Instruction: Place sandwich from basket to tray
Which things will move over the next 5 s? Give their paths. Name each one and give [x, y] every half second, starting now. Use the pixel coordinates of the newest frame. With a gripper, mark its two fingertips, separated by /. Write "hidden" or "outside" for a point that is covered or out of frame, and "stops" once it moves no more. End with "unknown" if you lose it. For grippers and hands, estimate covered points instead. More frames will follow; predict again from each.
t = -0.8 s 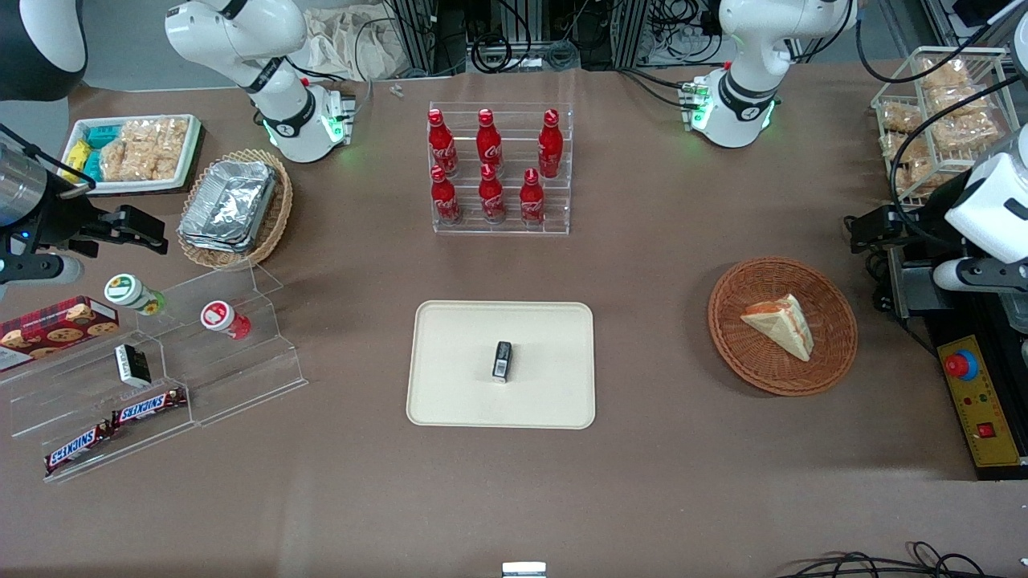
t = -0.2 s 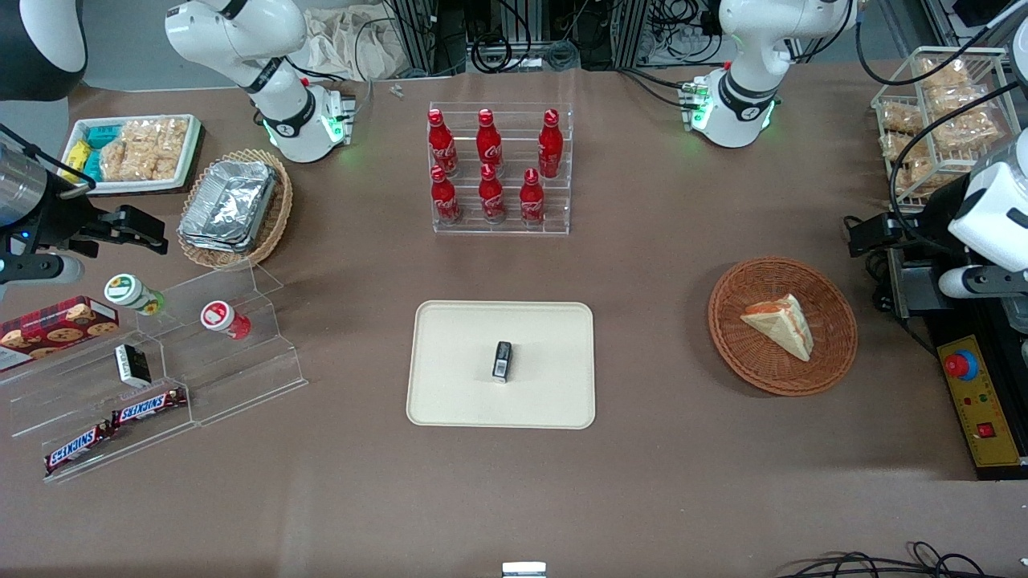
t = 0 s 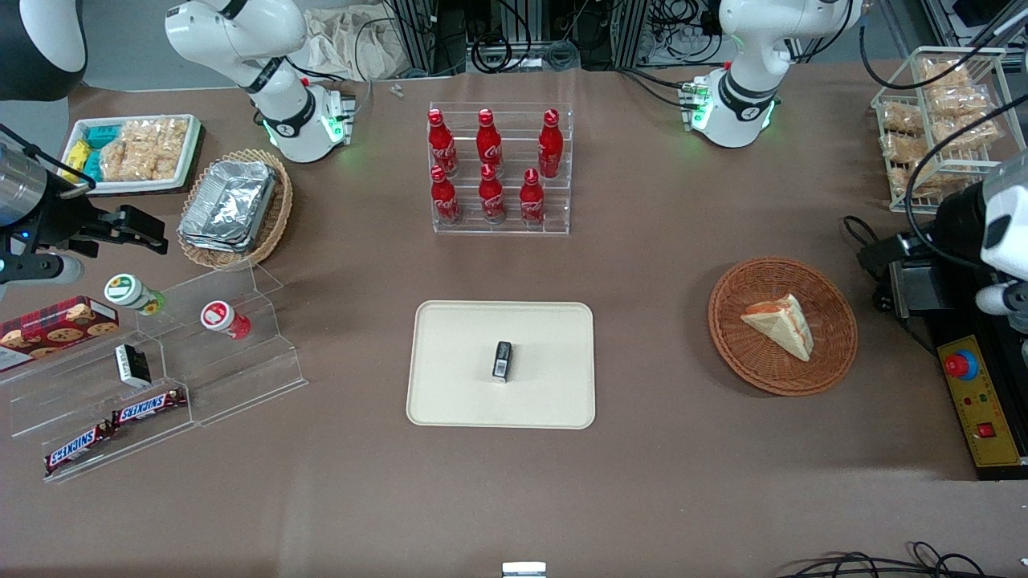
triangular sandwich: [781, 324] [781, 324] [781, 324] [781, 324] [795, 314] [752, 313] [657, 323] hidden hidden hidden [575, 347]
gripper: [867, 274]/[924, 254] [847, 321]/[884, 288] [798, 327]/[823, 293] [778, 335]/[799, 302] [785, 333]/[796, 315] [814, 276]/[823, 270] [663, 287]/[674, 288] [577, 321]/[586, 324] [570, 339]/[578, 340] [564, 346]/[588, 349] [597, 354]/[648, 355]

